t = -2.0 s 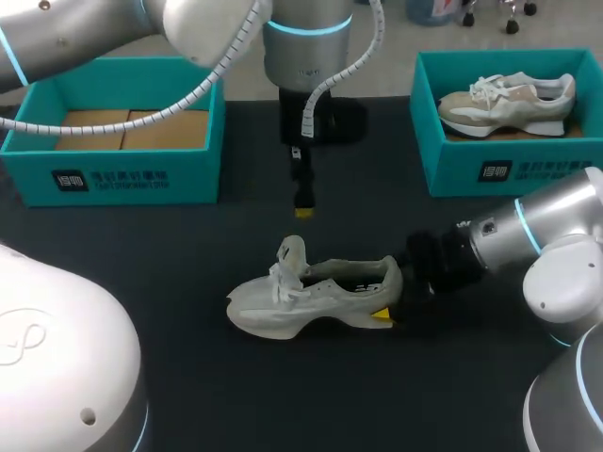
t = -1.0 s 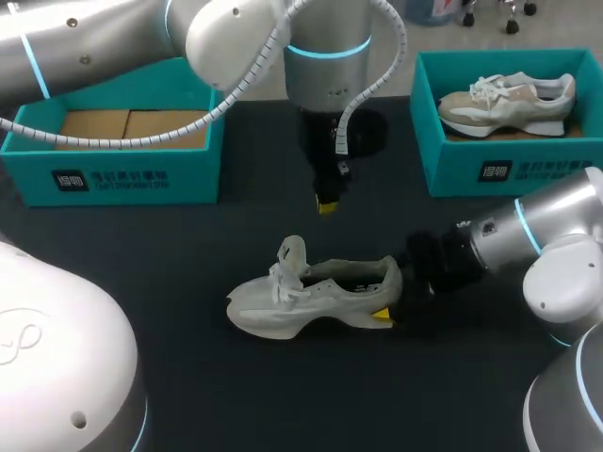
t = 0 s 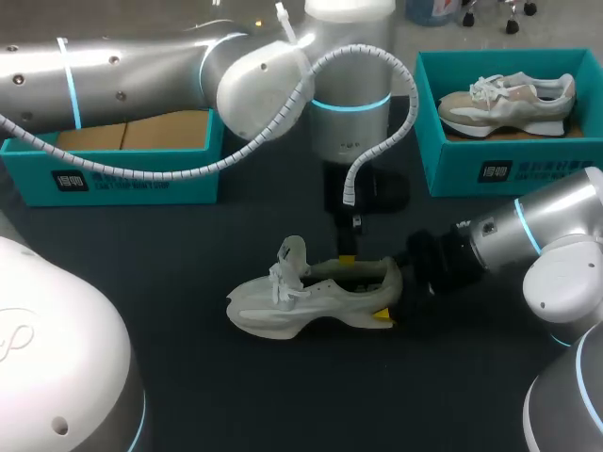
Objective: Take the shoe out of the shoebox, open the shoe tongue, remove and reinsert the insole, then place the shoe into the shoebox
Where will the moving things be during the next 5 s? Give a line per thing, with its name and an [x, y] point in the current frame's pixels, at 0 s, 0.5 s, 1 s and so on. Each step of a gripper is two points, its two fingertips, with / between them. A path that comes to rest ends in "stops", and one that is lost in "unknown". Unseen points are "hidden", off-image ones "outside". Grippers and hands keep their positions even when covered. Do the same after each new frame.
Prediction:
blue and black insole: [318, 298] [318, 298] [318, 298] [318, 298] [318, 298] [318, 297] [318, 296] [320, 293] [321, 289] [327, 279] [333, 273]
robot's left gripper: [346, 263]/[346, 264] [344, 273]/[344, 273] [346, 282]/[346, 283] [350, 300]/[349, 301] [346, 294]/[345, 309] [343, 298]/[342, 310] [341, 303]/[341, 304] [333, 288]/[333, 288] [328, 281]/[328, 281] [335, 268]/[335, 269] [338, 262]/[338, 263]

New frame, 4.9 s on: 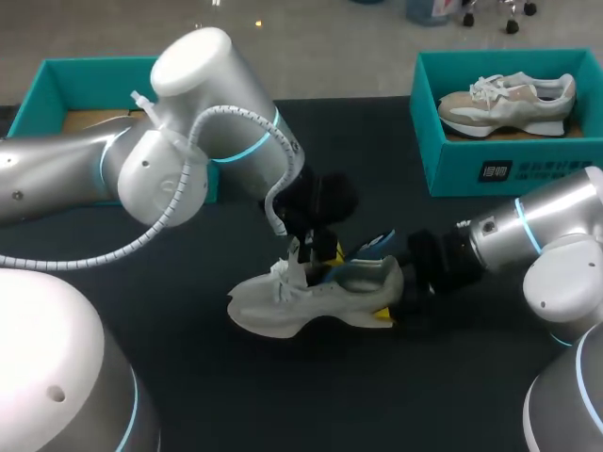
blue and black insole: [332, 272] [338, 276] [341, 277] [341, 277] [344, 272] [353, 258] [361, 244] [367, 229] [369, 222] [378, 203] [393, 173]
robot's left gripper: [337, 263]/[337, 264] [346, 264]/[346, 265] [353, 249]/[354, 277] [348, 258]/[350, 282] [349, 266]/[351, 281] [359, 259]/[359, 261] [374, 232]/[375, 235] [377, 219]/[377, 221] [373, 215]/[373, 217] [374, 211]/[374, 213] [389, 161]/[389, 163]

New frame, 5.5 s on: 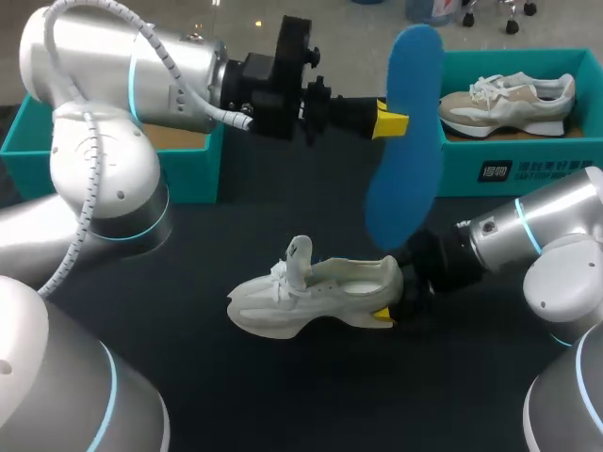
blue and black insole: [407, 142] [398, 146] [370, 151] [363, 160] stops
robot's left gripper: [402, 124]/[403, 126] [399, 121]/[398, 121] [367, 118]/[366, 118] [355, 129]/[355, 129] stops
robot's right gripper: [374, 317]/[369, 282] [374, 317]/[369, 282] [374, 317]/[369, 282] [374, 317]/[369, 282] [374, 317]/[369, 282] [374, 320]/[369, 280] [383, 313]/[382, 272] [387, 302]/[389, 259] [386, 299]/[389, 255] [387, 298]/[389, 254] [386, 291]/[388, 247]

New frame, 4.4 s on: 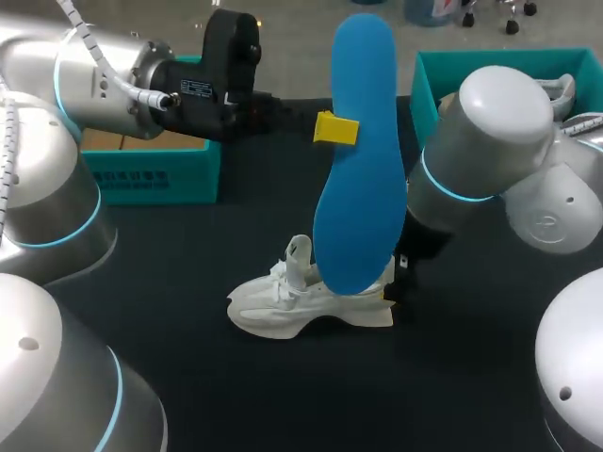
white sneaker: [315, 299] [315, 299] [315, 299] [315, 299] [315, 299] [315, 299] [315, 299] [314, 294] [304, 280] [304, 266] [314, 261]
robot's right gripper: [386, 298]/[389, 254] [387, 294]/[389, 250] [383, 291]/[385, 247] [379, 287]/[380, 243] [353, 271]/[351, 227] [337, 285]/[334, 244] [337, 281]/[336, 270] [340, 282]/[340, 280] [332, 278]/[334, 277] [324, 273]/[326, 272] [332, 266]/[334, 266]

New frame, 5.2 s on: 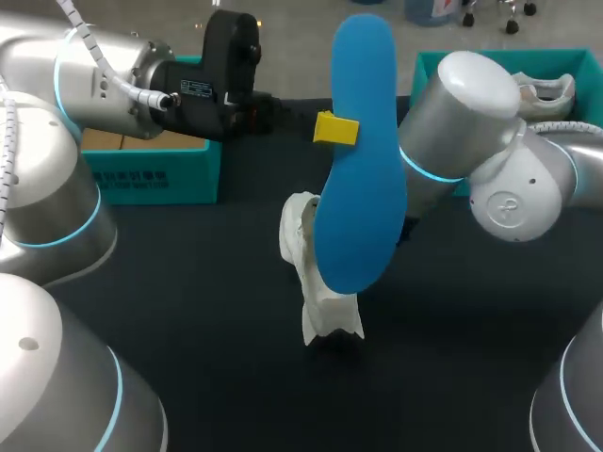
white sneaker: [320, 262] [329, 269] stops
blue and black insole: [361, 162] [361, 162] [361, 162] [361, 162] [361, 162] [361, 162] [360, 162] [356, 159] [342, 155] [329, 151] [324, 148]
robot's left gripper: [353, 132]/[353, 133] [354, 132]/[353, 133] [353, 132]/[353, 133] [353, 132]/[353, 133] [353, 132]/[353, 133] [353, 132]/[353, 133] [353, 132]/[353, 133] [348, 143]/[347, 144] [331, 135]/[331, 137] [324, 147]/[324, 150] [315, 149]/[315, 152]
robot's right gripper: [340, 275]/[342, 275] [344, 284]/[346, 284] [320, 269]/[344, 274] [330, 212]/[363, 238] [342, 210]/[371, 237] [360, 157]/[374, 193] [388, 112]/[393, 157] [392, 111]/[398, 156] stops

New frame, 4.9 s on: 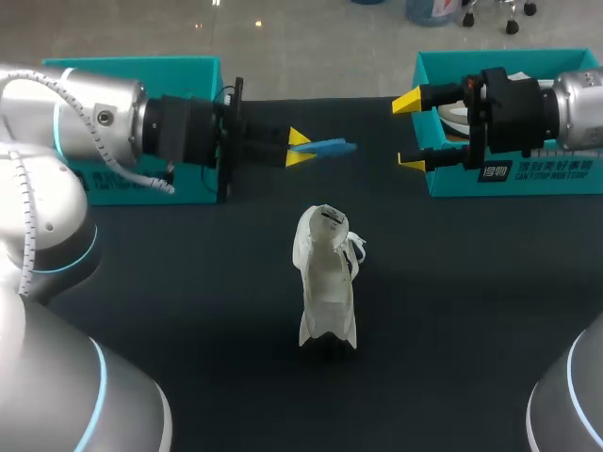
blue and black insole: [323, 148] [326, 150] [335, 154] [355, 152] [361, 147] [364, 154] [364, 162] [360, 169] [355, 176] stops
robot's left gripper: [314, 150]/[314, 153] [316, 151]/[315, 154] [325, 160]/[325, 162] [350, 156]/[350, 158] [357, 156]/[356, 158] [352, 142]/[342, 168] [348, 117]/[314, 159] [356, 121]/[308, 156] [359, 114]/[306, 146] [358, 131]/[295, 142] [359, 140]/[295, 142]
robot's right gripper: [393, 111]/[398, 156] [393, 111]/[398, 156] [390, 106]/[397, 151] [365, 111]/[371, 140] [362, 127]/[362, 130] [368, 137]/[368, 139] [365, 148]/[366, 150] [361, 153]/[361, 156] [355, 159]/[356, 161] stops

